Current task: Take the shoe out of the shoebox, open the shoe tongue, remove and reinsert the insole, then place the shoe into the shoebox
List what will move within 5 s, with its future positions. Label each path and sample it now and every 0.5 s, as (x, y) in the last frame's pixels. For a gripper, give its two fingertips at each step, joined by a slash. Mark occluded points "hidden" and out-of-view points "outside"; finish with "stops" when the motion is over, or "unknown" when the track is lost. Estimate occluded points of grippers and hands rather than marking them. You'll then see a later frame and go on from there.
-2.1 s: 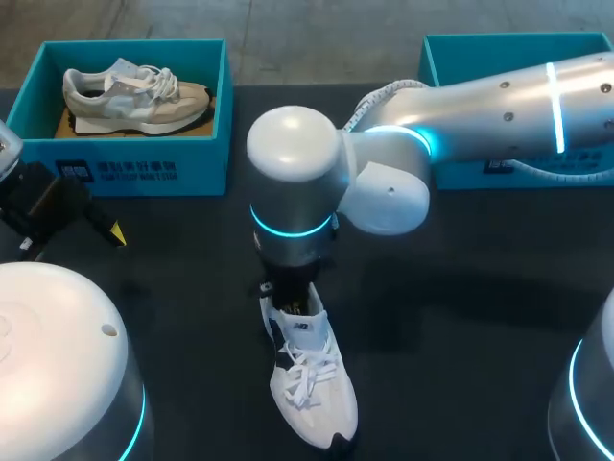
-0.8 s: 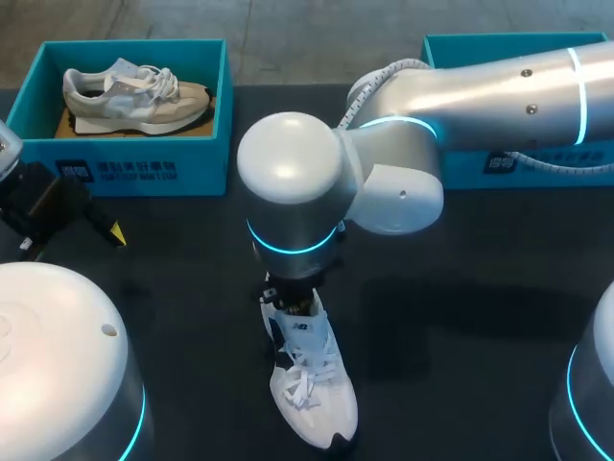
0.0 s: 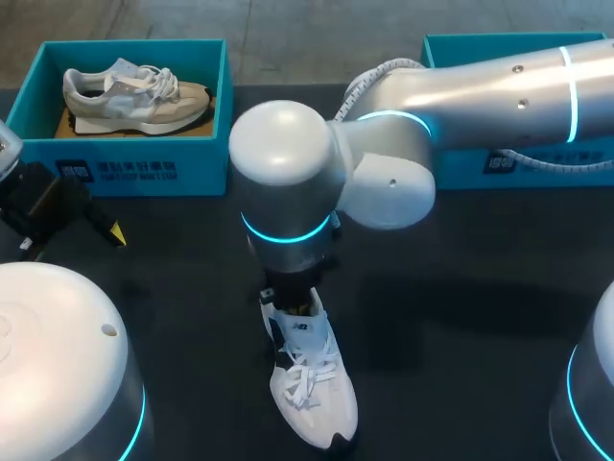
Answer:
robot's right gripper: (295, 310)/(295, 310) (296, 316)/(297, 315) (293, 319)/(298, 317) (287, 299)/(287, 299) (284, 296)/(284, 296) (290, 314)/(290, 314) (297, 334)/(297, 334) (292, 324)/(292, 324) (292, 315)/(292, 315) (290, 317)/(300, 314) (284, 325)/(307, 317)

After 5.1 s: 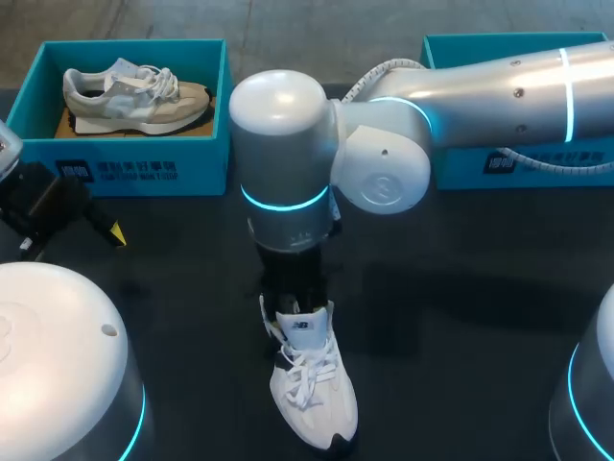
robot's right gripper: (283, 326)/(310, 318) (272, 333)/(325, 317) (269, 336)/(323, 321) (270, 340)/(326, 326) (271, 340)/(327, 325) (275, 341)/(327, 328) (294, 341)/(312, 337) (298, 335)/(312, 331) (291, 325)/(300, 322) (293, 318)/(303, 315) (288, 313)/(301, 309)

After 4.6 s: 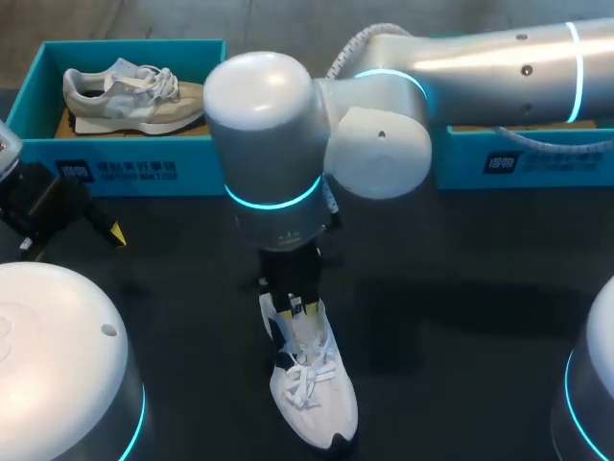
robot's right gripper: (292, 316)/(303, 312) (288, 315)/(301, 311) (288, 306)/(304, 298) (278, 296)/(311, 258) (277, 294)/(291, 242) (282, 285)/(281, 234) (277, 280)/(270, 230) (281, 279)/(270, 232) (283, 281)/(271, 237) (283, 273)/(276, 249) (285, 281)/(277, 257)

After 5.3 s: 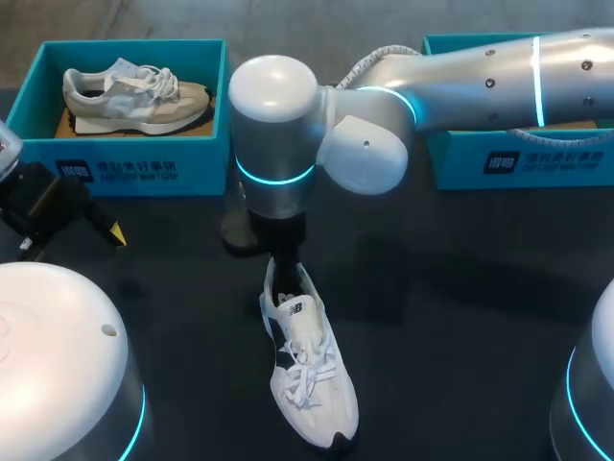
white sneaker with black trim: (309, 352) (312, 349) (319, 329) (342, 277) (350, 274) (387, 240) (429, 199) (453, 185) (487, 150) (528, 102) (549, 75)
robot's right gripper: (285, 283)/(278, 262) (282, 278)/(280, 271) (293, 251)/(291, 244) (316, 200)/(314, 192) (324, 196)/(322, 188) (353, 165)/(350, 158) (389, 137)/(385, 130) (410, 119)/(406, 112) (440, 90)/(436, 83) (489, 43)/(484, 37) (509, 14)/(504, 9)

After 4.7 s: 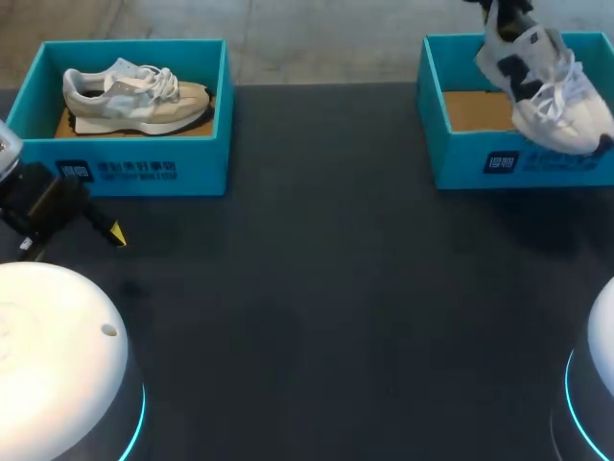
white sneaker with black trim: (545, 83) (551, 69) (551, 59) (542, 53) (533, 48) (522, 49) (514, 50) (513, 50) (526, 50) (531, 61) (532, 75)
robot's right gripper: (497, 28)/(493, 22) (509, 13)/(504, 8) (513, 10)/(509, 5) (523, 2)/outside (547, 5)/outside (567, 18)/(572, 13) (585, 34)/(593, 31) (584, 33)/(592, 30) (605, 40)/(612, 38) (607, 62)/outside (610, 79)/outside

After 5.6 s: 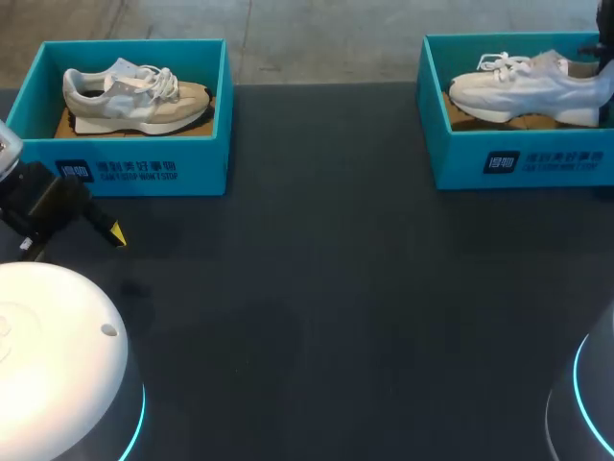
white sneaker with black trim: (533, 91) (532, 98) (531, 107) (530, 113) (529, 115) (531, 122) (533, 128) (530, 133) stops
robot's right gripper: (608, 94)/outside (603, 105)/(611, 104) (600, 114)/(609, 113) (602, 116)/(610, 116) (599, 119)/(608, 118) (600, 127)/(608, 126) (603, 130)/(611, 129) (597, 135)/(605, 133) (592, 136)/(600, 134) (593, 141)/(600, 140) (589, 140)/(605, 137)

